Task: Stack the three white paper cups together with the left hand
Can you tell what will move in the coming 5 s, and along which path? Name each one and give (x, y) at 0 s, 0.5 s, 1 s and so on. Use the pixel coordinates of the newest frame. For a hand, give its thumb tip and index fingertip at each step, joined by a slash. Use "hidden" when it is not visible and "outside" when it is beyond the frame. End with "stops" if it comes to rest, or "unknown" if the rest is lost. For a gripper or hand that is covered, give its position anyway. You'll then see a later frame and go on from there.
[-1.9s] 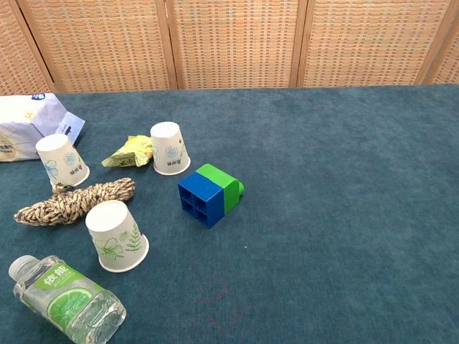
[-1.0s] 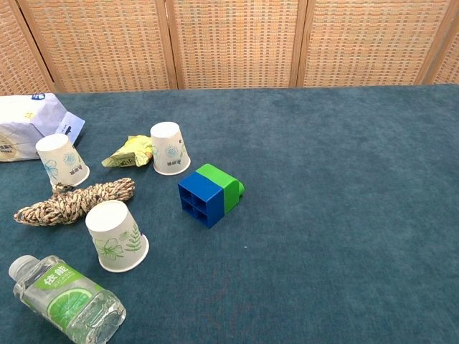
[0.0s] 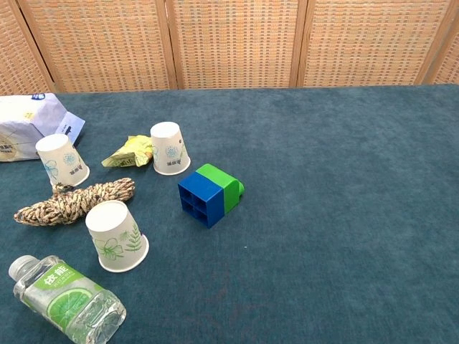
white paper cup with green leaf print: (117, 236) (117, 236) (117, 236) (117, 236) (117, 236) (113, 235) (113, 181) (113, 110) (141, 103) (158, 107) (161, 119)
five-fingered robot hand: outside (21, 199)/(74, 146) (62, 221)/(113, 171) (76, 231)/(125, 184) (91, 240)/(136, 193) (91, 237)/(119, 202) (90, 182)/(116, 147) (93, 107)/(115, 75) (125, 99)/(142, 72) (146, 102)/(161, 77) (151, 115)/(164, 90)

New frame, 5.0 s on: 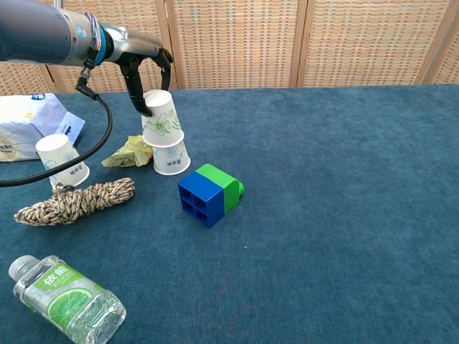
white paper cup with green leaf print: (161, 119) (169, 145) stops
white paper cup with blue flower print: (62, 161) (62, 161) (62, 161) (62, 161) (62, 161) (62, 161) (62, 162) (59, 160) (66, 107) (126, 100) (157, 92)
five-fingered robot hand: (151, 115)/(164, 90) (148, 115)/(179, 66) (56, 104)/(97, 52) (16, 124)/(39, 79) (7, 143)/(32, 104) (25, 155)/(54, 122) (34, 160)/(57, 133) (40, 158)/(55, 132) (44, 104)/(60, 75) (107, 96)/(118, 68) (139, 90)/(148, 61)

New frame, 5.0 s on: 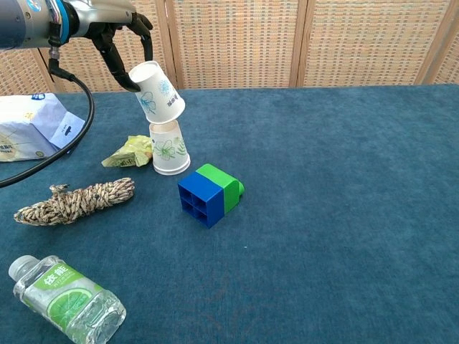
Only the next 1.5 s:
white paper cup with blue flower print: (157, 92) (158, 105) (168, 139) (168, 141)
five-fingered robot hand: (139, 90)/(148, 61) (141, 101)/(151, 75) (148, 110)/(169, 60) (122, 96)/(146, 32)

